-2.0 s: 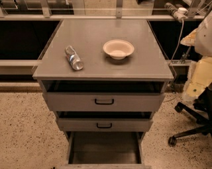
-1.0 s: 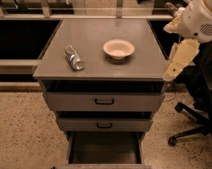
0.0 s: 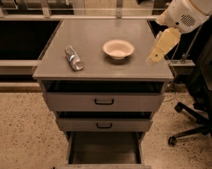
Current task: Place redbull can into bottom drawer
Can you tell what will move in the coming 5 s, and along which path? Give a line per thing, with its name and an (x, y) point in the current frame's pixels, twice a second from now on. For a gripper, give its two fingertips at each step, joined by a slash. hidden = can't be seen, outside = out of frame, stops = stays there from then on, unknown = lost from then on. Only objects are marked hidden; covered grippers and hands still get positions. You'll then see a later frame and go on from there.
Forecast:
robot gripper with yellow fingers: (149, 63)/(156, 21) (132, 50)/(147, 14) (121, 46)/(138, 13) (115, 45)/(134, 16) (111, 47)/(133, 20) (93, 49)/(117, 23) (79, 52)/(100, 28) (77, 54)/(100, 29) (71, 58)/(95, 35) (66, 62)/(89, 39) (62, 66)/(84, 44)

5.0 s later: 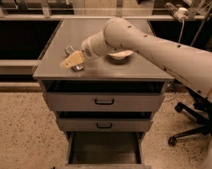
silver and blue Red Bull can: (74, 58) (74, 58) (74, 58) (73, 57) (71, 57) (71, 57) (74, 58) (76, 56) (76, 56) (76, 54) (76, 49)
robot gripper with yellow fingers: (62, 66)/(84, 44) (59, 71)/(80, 50) (61, 71)/(78, 52) (63, 68)/(76, 54) (66, 64)/(74, 56) (66, 64)/(74, 56) (69, 65)/(77, 58) (71, 65)/(79, 58) (72, 65)/(79, 58) (71, 63)/(79, 56) (71, 59)/(80, 51)

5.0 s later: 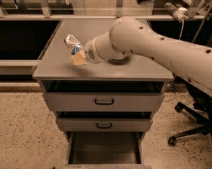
silver and blue Red Bull can: (76, 49) (75, 50) (80, 53) (88, 61) (99, 73) (104, 88) (109, 103) (109, 117) (108, 126) (107, 135) (109, 143)
robot gripper with yellow fingers: (71, 59)/(80, 51) (70, 59)/(80, 52) (75, 64)/(84, 56) (83, 73)/(93, 65) (91, 86)/(103, 77) (96, 99)/(107, 92) (101, 113)/(112, 106) (103, 128)/(113, 121) (102, 136)/(111, 129) (101, 145)/(110, 138) (104, 151)/(112, 145)

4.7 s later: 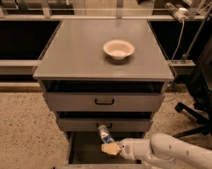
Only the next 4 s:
silver and blue Red Bull can: (107, 139) (109, 146) (110, 149) (111, 148) (112, 149) (112, 150) (113, 152) stops
robot gripper with yellow fingers: (102, 148)/(110, 141) (104, 153)/(113, 147) (105, 155)/(113, 150) (106, 154)/(114, 148) (107, 152)/(115, 148) (108, 152)/(116, 148) stops

